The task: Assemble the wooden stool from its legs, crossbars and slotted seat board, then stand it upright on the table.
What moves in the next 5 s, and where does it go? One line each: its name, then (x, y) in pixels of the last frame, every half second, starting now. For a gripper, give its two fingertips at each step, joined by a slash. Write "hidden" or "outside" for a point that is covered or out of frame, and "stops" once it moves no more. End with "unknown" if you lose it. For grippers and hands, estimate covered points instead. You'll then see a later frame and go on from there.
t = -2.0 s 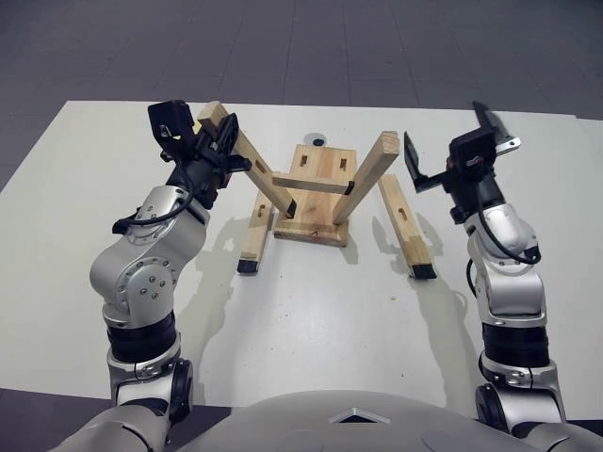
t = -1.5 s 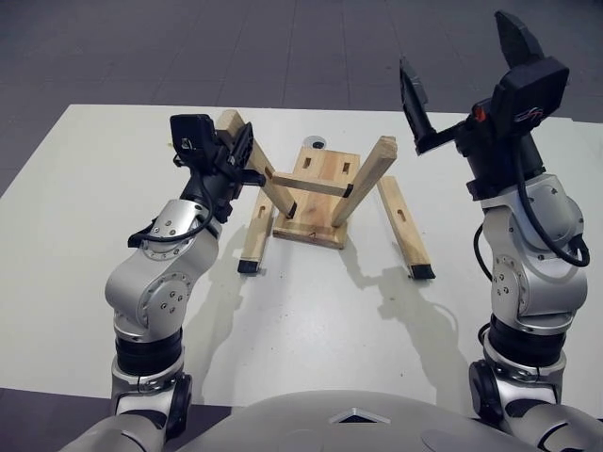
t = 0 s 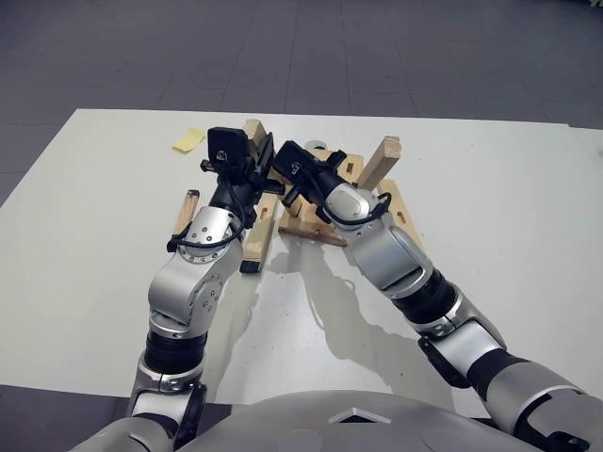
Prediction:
partly assembled wooden stool: (319, 189) (326, 187) (333, 185) (344, 185) (349, 184) (351, 183) (355, 181) (359, 179) (363, 177) (370, 179) (375, 181)
left gripper: (243, 135)/(270, 133) (254, 150)/(285, 150) (264, 162)/(303, 164) (286, 108)/(345, 118) (291, 76)/(358, 92) (292, 53)/(363, 75) (279, 33)/(352, 50) (263, 15)/(338, 22) (203, 0)/(280, 0) (229, 96)/(298, 99) (258, 97)/(322, 114)
right gripper: (267, 179)/(307, 147) (288, 109)/(339, 78) (308, 42)/(376, 11) (373, 6)/(461, 0) (412, 0)/(501, 0) (442, 0)/(530, 0) (460, 4)/(544, 6) (476, 10)/(556, 13) (523, 43)/(584, 47) (471, 128)/(537, 131) (452, 153)/(525, 153)

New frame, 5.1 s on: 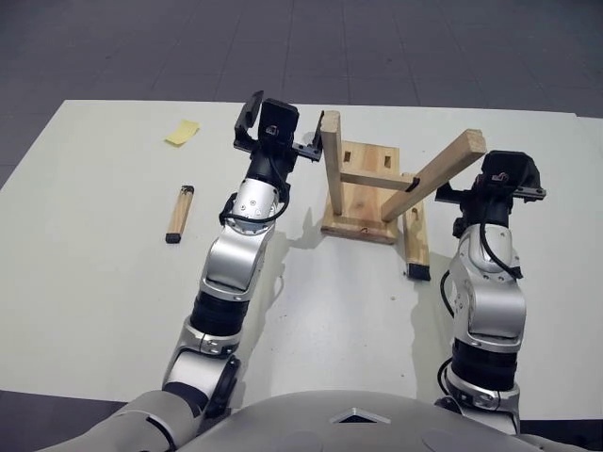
partly assembled wooden stool: (376, 181) (373, 182) (370, 185) (366, 191) (363, 197) (361, 199) (363, 196) (364, 193) (365, 192) (365, 189) (372, 181)
left gripper: (261, 91)/(324, 111) (201, 115)/(261, 110) (159, 136)/(217, 112) (187, 143)/(247, 128) (216, 149)/(278, 144) (227, 153)/(290, 150) (213, 150)/(275, 141) (199, 148)/(260, 132) (193, 151)/(253, 131) (196, 153)/(254, 136) (221, 150)/(281, 146)
right gripper: (452, 156)/(526, 154) (460, 120)/(522, 126) (464, 95)/(514, 105) (451, 112)/(490, 113) (438, 128)/(467, 121) (418, 140)/(446, 121) (389, 145)/(426, 112) (360, 151)/(407, 103) (338, 185)/(368, 145) (353, 194)/(380, 177) (391, 187)/(419, 172)

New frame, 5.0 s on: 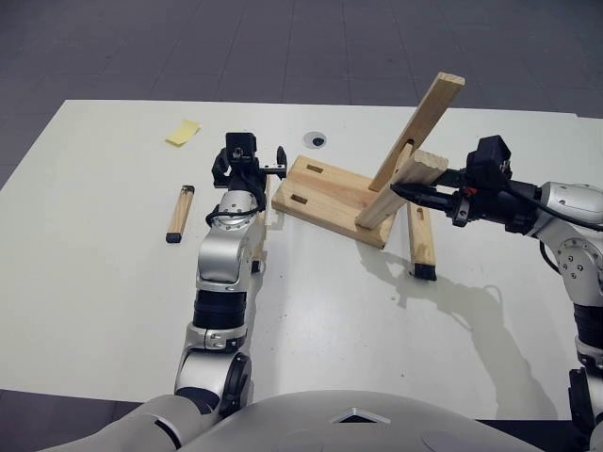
partly assembled wooden stool: (372, 181) (375, 178) (380, 175) (388, 169) (389, 169) (390, 169) (384, 169) (373, 171) (367, 171) (361, 169) (357, 168)
left gripper: (221, 150)/(281, 146) (210, 145)/(269, 135) (200, 143)/(259, 128) (195, 149)/(253, 133) (197, 147)/(255, 132) (201, 145)/(258, 131) (198, 146)/(254, 131) (190, 149)/(246, 132) (181, 152)/(237, 135) (162, 169)/(220, 156) (148, 185)/(207, 178)
right gripper: (391, 187)/(419, 172) (339, 162)/(378, 129) (306, 148)/(352, 104) (332, 186)/(368, 155) (283, 229)/(314, 200) (286, 233)/(314, 204) (315, 233)/(343, 199) (361, 230)/(393, 186) (407, 197)/(448, 154) (415, 150)/(477, 114) (436, 117)/(512, 92)

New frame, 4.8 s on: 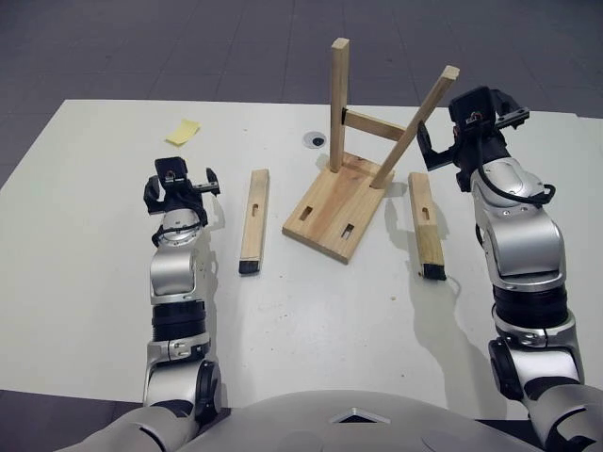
short wooden crossbar: hidden (181, 214) (181, 214) (184, 217) (190, 131) (284, 40) (319, 58) (323, 63) (327, 70) (333, 79) (384, 90)
left gripper: (151, 180)/(209, 169) (144, 192)/(204, 192) (173, 203)/(197, 209) (179, 207)/(193, 213) (178, 128)/(199, 126) (271, 22)/(295, 40) (313, 41)/(332, 63) (317, 44)/(336, 66) (323, 48)/(342, 70) (332, 58)/(351, 78) (294, 50)/(324, 65)
right gripper: (420, 121)/(494, 90) (461, 111)/(540, 93) (472, 77)/(558, 70) (483, 55)/(571, 56) (481, 19)/(537, 49) (415, 0)/(464, 0) (334, 0)/(371, 0) (320, 1)/(347, 4) (330, 9)/(356, 12) (343, 23)/(364, 20) (398, 37)/(416, 32)

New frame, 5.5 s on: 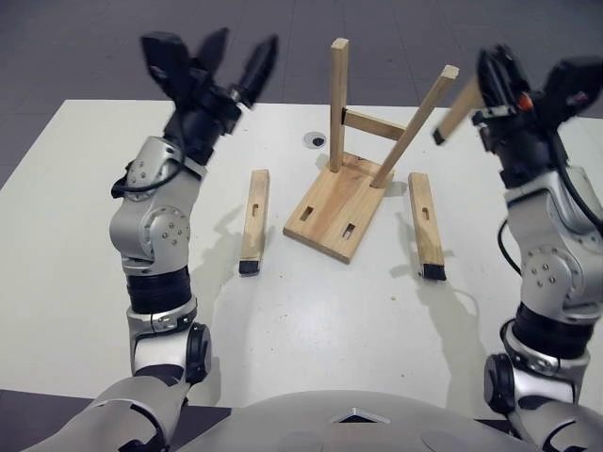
short wooden crossbar: (466, 103) (490, 173) (464, 173) (458, 177) (457, 190) (452, 195) (447, 197) (445, 198) (445, 199) (449, 199) (453, 197)
left gripper: (226, 29)/(275, 36) (191, 107)/(236, 105) (257, 152)/(291, 189) (267, 153)/(299, 192) (235, 110)/(286, 132) (175, 92)/(239, 80) (170, 81)/(236, 66) (169, 76)/(236, 60) (167, 74)/(235, 59) (165, 74)/(233, 59) (163, 74)/(230, 58)
right gripper: (484, 51)/(501, 45) (517, 134)/(532, 133) (496, 136)/(510, 135) (488, 141)/(502, 140) (484, 156)/(498, 155) (478, 163)/(491, 163) (465, 165)/(478, 164) (456, 170)/(469, 168) (454, 172)/(466, 171) (437, 193)/(460, 195) (444, 163)/(488, 170)

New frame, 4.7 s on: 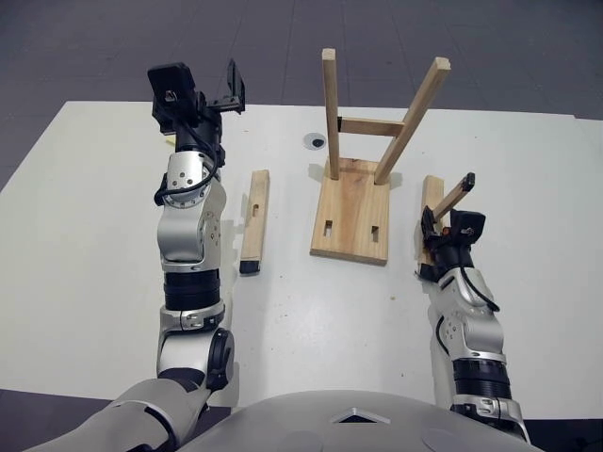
short wooden crossbar: (452, 199) (453, 196) (450, 198) (447, 199) (448, 198) (447, 198) (451, 194) (463, 185) (489, 164) (492, 84) (494, 21)
slotted wooden leg: (431, 228) (431, 228) (431, 228) (431, 228) (431, 228) (431, 228) (433, 223) (440, 211) (458, 185) (424, 117) (398, 62)
left gripper: (165, 74)/(232, 59) (161, 73)/(229, 57) (163, 76)/(230, 60) (165, 80)/(231, 64) (159, 87)/(224, 68) (149, 99)/(215, 76) (157, 116)/(221, 95) (168, 131)/(228, 110) (176, 145)/(233, 124) (254, 64)/(309, 55) (316, 0)/(369, 0)
right gripper: (427, 206)/(456, 211) (456, 134)/(509, 143) (442, 128)/(500, 133) (433, 121)/(496, 123) (433, 143)/(495, 145) (416, 206)/(476, 205) (410, 234)/(460, 229) (423, 224)/(461, 222) (446, 202)/(474, 202) (411, 139)/(447, 124) (383, 89)/(426, 62)

